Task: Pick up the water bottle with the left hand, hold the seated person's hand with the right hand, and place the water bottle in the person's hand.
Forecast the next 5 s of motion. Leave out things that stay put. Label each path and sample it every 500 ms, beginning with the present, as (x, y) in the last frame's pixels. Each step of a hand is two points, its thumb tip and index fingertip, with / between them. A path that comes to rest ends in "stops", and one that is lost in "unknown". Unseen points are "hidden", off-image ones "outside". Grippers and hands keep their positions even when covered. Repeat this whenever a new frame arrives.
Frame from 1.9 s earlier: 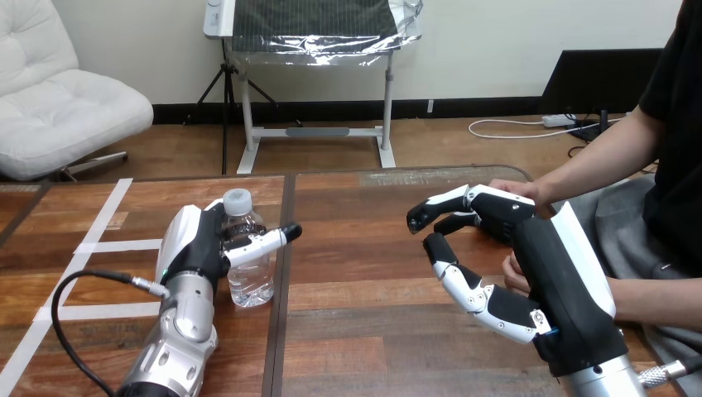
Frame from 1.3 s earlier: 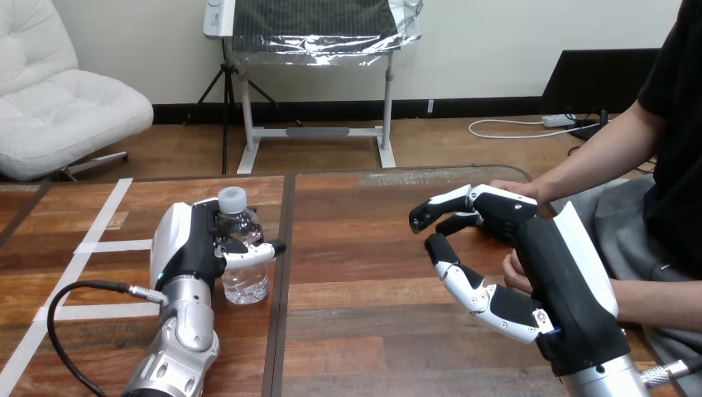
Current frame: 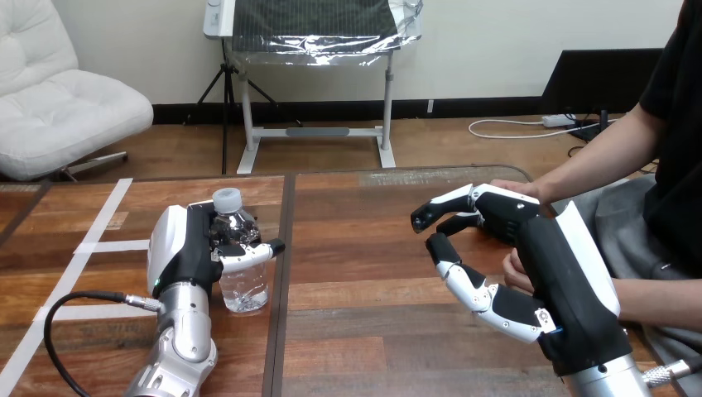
clear water bottle with white cap: (238, 252) (247, 256) (256, 260) (265, 269) (278, 281) (289, 282) (295, 269) (299, 238) (304, 220) stops
left robot hand: (282, 245)/(254, 217) (291, 247)/(263, 220) (300, 250)/(271, 222) (309, 257)/(280, 229) (323, 269)/(294, 240) (334, 271)/(304, 241) (343, 258)/(312, 226) (350, 228)/(317, 195) (357, 211)/(323, 176) (361, 207)/(327, 170) (362, 207)/(328, 171)
right robot hand: (432, 237)/(416, 227) (433, 237)/(417, 226) (434, 238)/(419, 224) (433, 241)/(418, 219) (430, 246)/(419, 214) (431, 257)/(425, 206) (455, 283)/(458, 206) (498, 294)/(509, 198) (539, 305)/(546, 200) (571, 317)/(574, 210) (591, 324)/(588, 219)

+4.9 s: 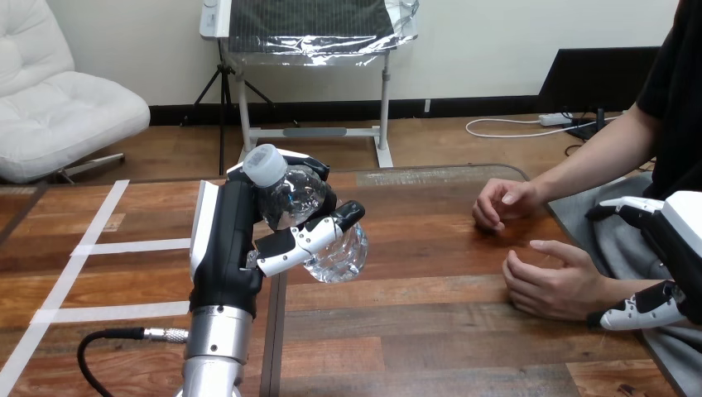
right robot hand: (588, 320)/(587, 215) (603, 337)/(592, 234) (618, 357)/(602, 257) (630, 368)/(604, 277) (625, 361)/(600, 273) (625, 359)/(599, 271) (629, 363)/(606, 274) (632, 361)/(611, 273) (633, 355)/(615, 269) (633, 349)/(618, 267) (627, 346)/(615, 271)
human hand on the right: (531, 243)/(510, 252) (531, 245)/(510, 252) (529, 245)/(510, 252) (529, 245)/(509, 252) (528, 242)/(510, 250) (520, 249)/(508, 252) (512, 258)/(503, 259) (509, 259)/(501, 260) (510, 253)/(500, 257) stops

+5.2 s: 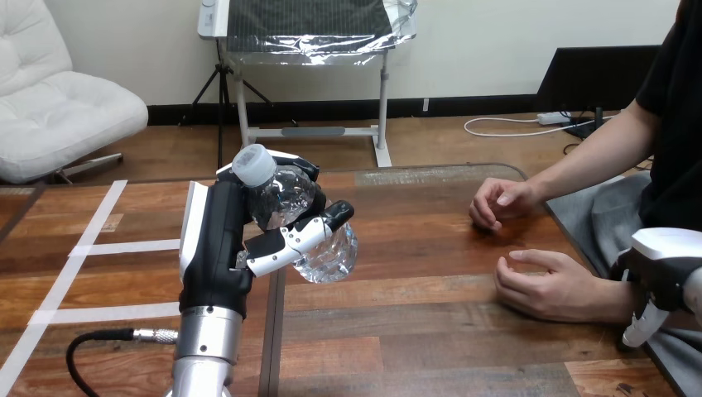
right robot hand: (624, 344)/(614, 273) (625, 339)/(613, 273) (620, 334)/(610, 272) (620, 333)/(609, 272) (619, 334)/(610, 273) (617, 335)/(611, 273) (614, 333)/(611, 270) (612, 331)/(610, 268) stops
human hand on the right: (510, 254)/(501, 259) (509, 252)/(499, 258) (508, 250)/(498, 256) (509, 250)/(498, 256) (509, 253)/(499, 259) (510, 252)/(500, 258) (509, 251)/(499, 256) (510, 245)/(500, 251) stops

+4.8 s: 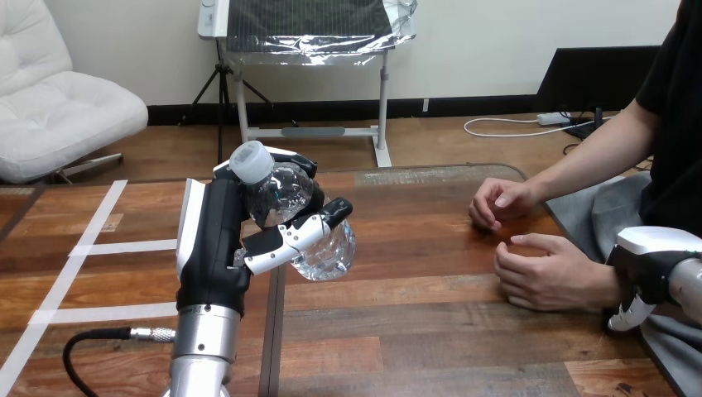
clear water bottle with white cap: (294, 213) (293, 212) (293, 212) (294, 212) (294, 212) (295, 212) (295, 212) (296, 212) (297, 212) (300, 210) (315, 203)
left robot hand: (349, 204)/(315, 168) (348, 203)/(314, 167) (348, 203)/(314, 167) (348, 203)/(314, 167) (349, 203)/(315, 167) (351, 203)/(317, 167) (351, 203)/(317, 167) (351, 203)/(318, 167) (351, 203)/(318, 167) (355, 202)/(322, 166) (371, 196)/(337, 159)
right robot hand: (609, 328)/(608, 265) (607, 326)/(609, 265) (605, 324)/(610, 265) (596, 325)/(600, 262) (593, 322)/(598, 256) (595, 317)/(602, 249) (595, 313)/(604, 245) (595, 311)/(604, 243) (595, 309)/(604, 241) (592, 307)/(602, 239) (585, 303)/(595, 234)
human hand on the right: (511, 239)/(501, 245) (511, 241)/(501, 247) (511, 243)/(501, 249) (510, 241)/(499, 246) (511, 232)/(501, 237) (515, 221)/(505, 224) (517, 214)/(507, 217) (517, 210)/(507, 213) (517, 208)/(507, 212) (511, 211)/(503, 215) (502, 210)/(495, 212)

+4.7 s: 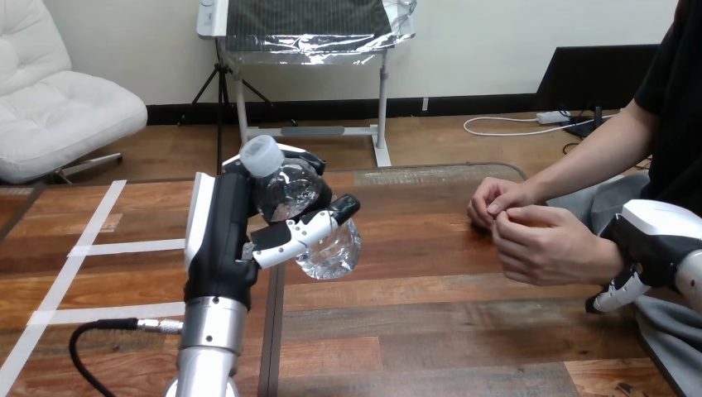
clear water bottle with white cap: (302, 209) (324, 198) (354, 196) (383, 193) (405, 192) (411, 193) (412, 191) (410, 189) (414, 187) (418, 185) (422, 187)
left robot hand: (358, 201)/(324, 166) (381, 193)/(347, 155) (411, 193)/(380, 153) (441, 194)/(412, 151) (463, 195)/(436, 152) (472, 197)/(444, 154) (475, 197)/(447, 153) (472, 194)/(444, 150) (476, 192)/(449, 148) (480, 191)/(453, 146) (484, 195)/(458, 146)
right robot hand: (589, 306)/(600, 237) (582, 302)/(591, 231) (569, 294)/(576, 220) (555, 286)/(561, 209) (540, 280)/(545, 200) (525, 279)/(530, 198) (515, 280)/(520, 198) (512, 281)/(514, 198) (512, 280)/(514, 198) (514, 280)/(516, 198) (519, 282)/(516, 200)
human hand on the right: (509, 212)/(501, 216) (498, 208)/(491, 209) (484, 206)/(480, 230) (471, 203)/(469, 251) (462, 198)/(446, 265) (455, 195)/(411, 266) (444, 200)/(388, 256) (438, 201)/(381, 243) (440, 200)/(385, 241) (443, 200)/(388, 240) (448, 200)/(392, 242)

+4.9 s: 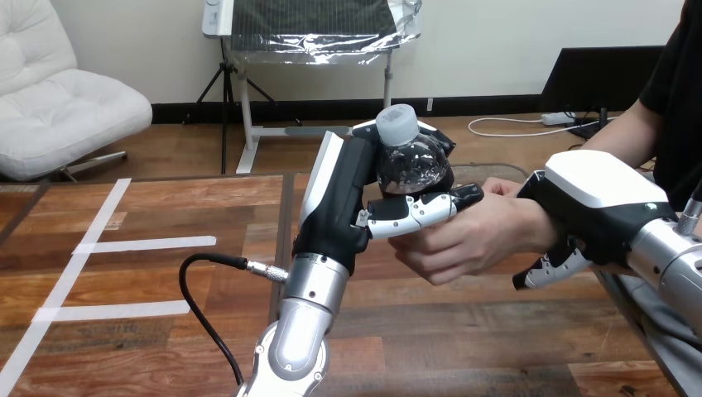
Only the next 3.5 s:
clear water bottle with white cap: (419, 184) (434, 197) (456, 208) (469, 211) (482, 214) (479, 209) (475, 207) (470, 206)
left robot hand: (482, 191)/(454, 146) (496, 214)/(473, 145) (526, 227)/(476, 121) (526, 215)/(465, 109) (525, 203)/(454, 97) (524, 203)/(452, 97) (494, 190)/(438, 98) (456, 173)/(421, 98)
right robot hand: (517, 282)/(517, 198) (526, 283)/(514, 207) (529, 284)/(501, 190) (527, 287)/(505, 185) (525, 291)/(508, 180) (526, 291)/(506, 180) (510, 272)/(497, 167) (489, 248)/(487, 150)
human hand on the right: (444, 200)/(389, 240) (462, 202)/(404, 251) (482, 217)/(421, 259) (490, 219)/(432, 255) (499, 222)/(442, 251) (497, 219)/(442, 247) (495, 215)/(442, 241) (493, 210)/(442, 236)

